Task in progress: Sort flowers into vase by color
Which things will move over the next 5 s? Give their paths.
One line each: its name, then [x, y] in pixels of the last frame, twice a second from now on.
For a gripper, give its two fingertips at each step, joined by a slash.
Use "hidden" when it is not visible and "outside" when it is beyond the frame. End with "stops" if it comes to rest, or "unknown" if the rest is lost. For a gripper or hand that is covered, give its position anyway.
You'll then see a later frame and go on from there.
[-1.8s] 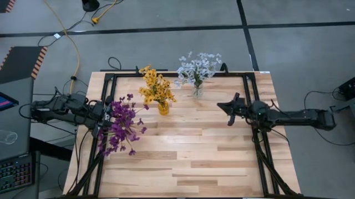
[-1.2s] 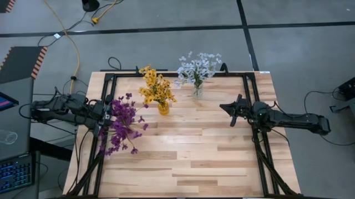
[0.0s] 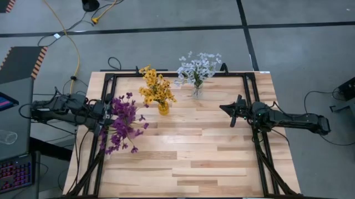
purple flower bunch: [123, 124] [127, 125] [127, 125] [126, 125] [126, 125] [145, 128] [170, 136] [181, 139] stops
purple glass vase: [131, 133] [131, 133] [131, 133] [131, 133] [131, 133] [135, 134] [140, 134] stops
robot's left gripper: [125, 118]/[123, 122] [125, 118]/[123, 123] [123, 116]/[119, 127] [116, 109]/[112, 122] [121, 107]/[118, 121] [130, 106]/[128, 120] [126, 103]/[126, 116] [128, 109]/[127, 121] [134, 115]/[131, 127] [143, 119]/[141, 130] [149, 126]/[148, 137]

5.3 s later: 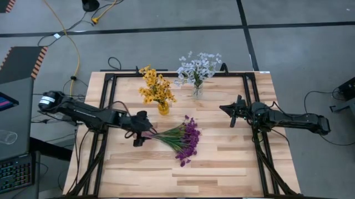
purple flower bunch: [181, 139] [181, 139] [181, 139] [181, 139] [181, 139] [185, 138] stops
robot's left gripper: [153, 127]/[151, 138] [155, 129]/[154, 140] [154, 130]/[152, 141] [153, 130]/[152, 140] [153, 132]/[153, 137] [156, 133]/[156, 137] stops
robot's right gripper: [219, 107]/[219, 107] [219, 107]/[219, 107] [219, 107]/[219, 107] [219, 107]/[219, 107] [219, 107]/[219, 107] [219, 107]/[219, 107] [219, 107]/[219, 107] [220, 104]/[220, 104] [219, 109]/[220, 104] [213, 123]/[214, 116] [209, 133]/[209, 126]

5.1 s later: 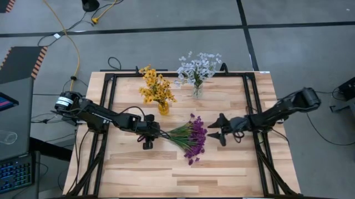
purple flower bunch: [188, 138] [186, 138] [187, 138] [189, 138] [195, 134] [198, 132] [201, 129] [204, 120] [206, 115] [209, 117] [214, 122]
purple glass vase: [148, 133] [148, 133] [149, 133] [151, 134] [159, 134] [162, 133] [165, 132] [168, 131] [173, 132] [181, 134] [189, 135]
robot's left gripper: [158, 133]/[158, 137] [159, 133]/[158, 137] [159, 134]/[159, 137] [161, 134]/[161, 137] [167, 134]/[166, 137] [169, 132]/[169, 135] [170, 131]/[170, 135] [175, 127]/[176, 131] [177, 126]/[177, 129] [185, 129]/[186, 133] [192, 132]/[193, 137]
robot's right gripper: [207, 135]/[208, 127] [193, 140]/[194, 132] [189, 140]/[189, 131] [190, 140]/[190, 132] [197, 138]/[197, 129] [203, 135]/[203, 125] [213, 132]/[212, 122] [221, 124]/[221, 114] [228, 112]/[229, 101] [233, 110]/[237, 101] [217, 126]/[219, 118]

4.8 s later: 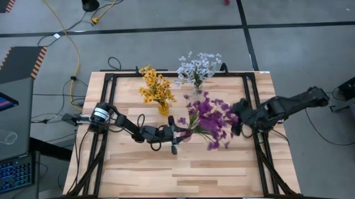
purple flower bunch: [211, 120] [219, 124] [220, 132] [208, 135] [192, 138] [193, 136] [195, 133] [196, 132] stops
robot's left gripper: [190, 131]/[190, 135] [195, 132]/[195, 136] [198, 135]/[198, 139] [197, 135]/[197, 139] [196, 135]/[196, 140] [196, 134]/[196, 139] [196, 133]/[197, 140] [195, 132]/[196, 140] [189, 131]/[189, 139] [182, 131]/[182, 136] [161, 121]/[162, 123]
robot's right gripper: [224, 121]/[227, 112] [208, 131]/[211, 123] [196, 135]/[198, 126] [196, 136]/[197, 127] [195, 135]/[197, 126] [197, 135]/[200, 127] [197, 135]/[200, 127] [197, 135]/[200, 127] [198, 135]/[200, 127] [206, 132]/[208, 123] [219, 123]/[220, 115]

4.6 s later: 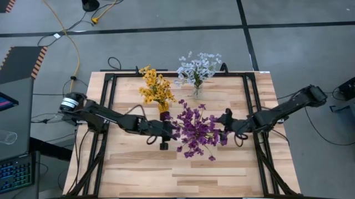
robot's left gripper: [180, 130]/[180, 135] [157, 121]/[158, 122] [148, 115]/[148, 115] [142, 114]/[142, 114] [138, 113]/[138, 113] [138, 117]/[138, 117] stops
robot's right gripper: [208, 130]/[211, 122] [220, 122]/[221, 115] [222, 118]/[222, 118] [224, 116]/[224, 116] [224, 116]/[225, 115] [223, 112]/[223, 112] stops

